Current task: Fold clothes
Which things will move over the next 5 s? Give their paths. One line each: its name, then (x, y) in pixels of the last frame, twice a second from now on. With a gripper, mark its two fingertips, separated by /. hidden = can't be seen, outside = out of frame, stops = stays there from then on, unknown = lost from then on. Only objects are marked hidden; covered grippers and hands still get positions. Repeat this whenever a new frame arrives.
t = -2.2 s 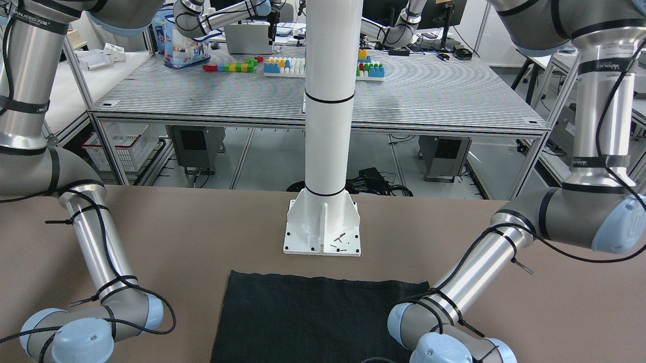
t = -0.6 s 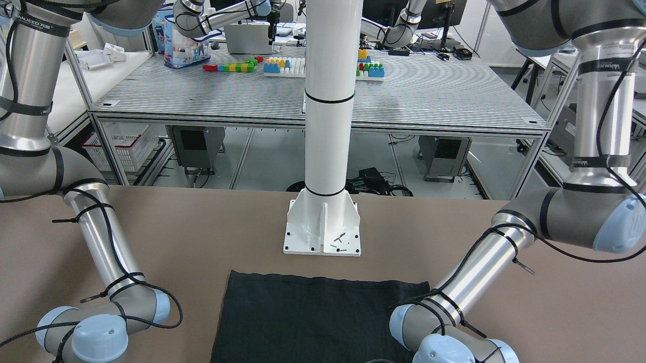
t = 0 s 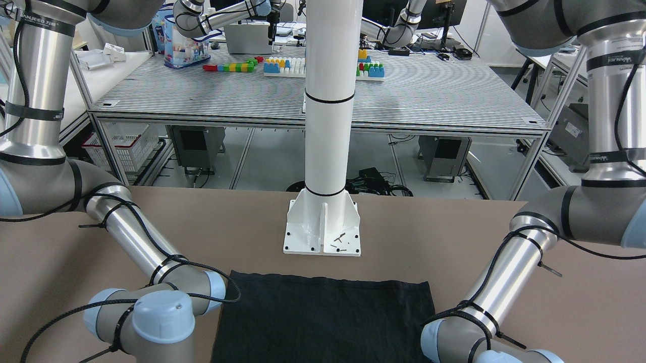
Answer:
left gripper: outside outside outside outside outside (231, 299)/(261, 299) (231, 291)/(259, 290) (231, 273)/(255, 272) (230, 266)/(252, 266) stops
right gripper: outside outside outside outside outside (410, 323)/(438, 334) (410, 313)/(438, 323) (411, 293)/(436, 303) (414, 285)/(435, 293) (418, 284)/(432, 290) (421, 283)/(430, 287)

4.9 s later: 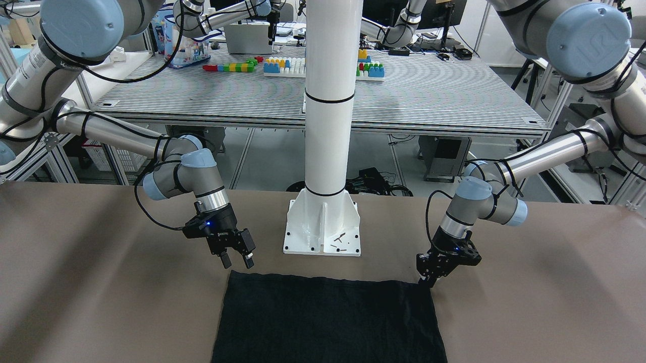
black T-shirt: (329, 321) (329, 321) (329, 321) (329, 321) (329, 321) (329, 320) (330, 319) (330, 316) (332, 293) (334, 285) (337, 298)
left gripper: (227, 267)/(249, 267) (226, 270)/(245, 270) (226, 272)/(240, 272) (226, 274)/(236, 274) (231, 274)/(237, 274) (232, 274)/(236, 274) (228, 276)/(232, 276) (226, 273)/(230, 273) (234, 220)/(238, 220) (236, 200)/(240, 199) (232, 229)/(236, 228)
right gripper: (421, 283)/(430, 287) (421, 284)/(429, 287) (422, 284)/(427, 287) (422, 284)/(426, 286) (419, 281)/(423, 283) (420, 280)/(424, 282) (426, 281)/(430, 283) (431, 278)/(434, 280) (424, 214)/(427, 217) (425, 191)/(428, 194) (438, 229)/(442, 232)

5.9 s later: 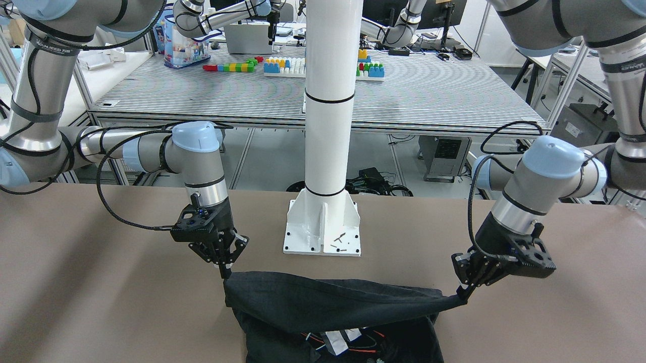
left gripper: (224, 278)/(228, 277) (218, 315)/(223, 315) (213, 352)/(218, 352) (210, 358)/(220, 358) (207, 359)/(224, 359) (204, 358)/(229, 358) (201, 356)/(236, 356) stops
right gripper: (459, 294)/(464, 297) outside outside outside outside outside outside (444, 327)/(476, 339) (444, 324)/(461, 333) (445, 324)/(458, 330) (446, 323)/(455, 328)

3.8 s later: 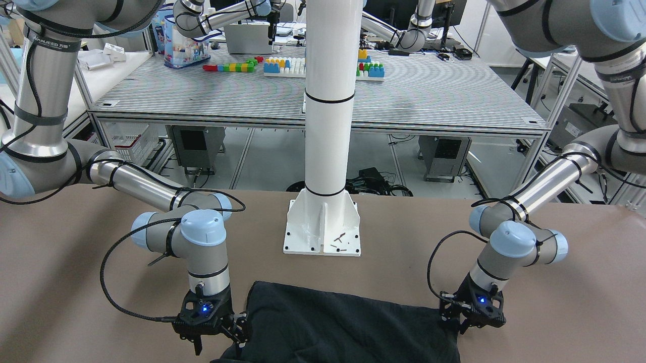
black T-shirt: (340, 330) (340, 330) (340, 330) (340, 330) (336, 331) (332, 333) (327, 335) stops
left gripper: (198, 354)/(240, 355) (198, 354)/(240, 355) (198, 354)/(240, 355) (198, 354)/(240, 355) (198, 354)/(239, 356) (197, 355)/(238, 356) (197, 355)/(237, 357) (196, 355)/(237, 357) (205, 355)/(242, 359) (216, 356)/(248, 362) (235, 354)/(257, 358)

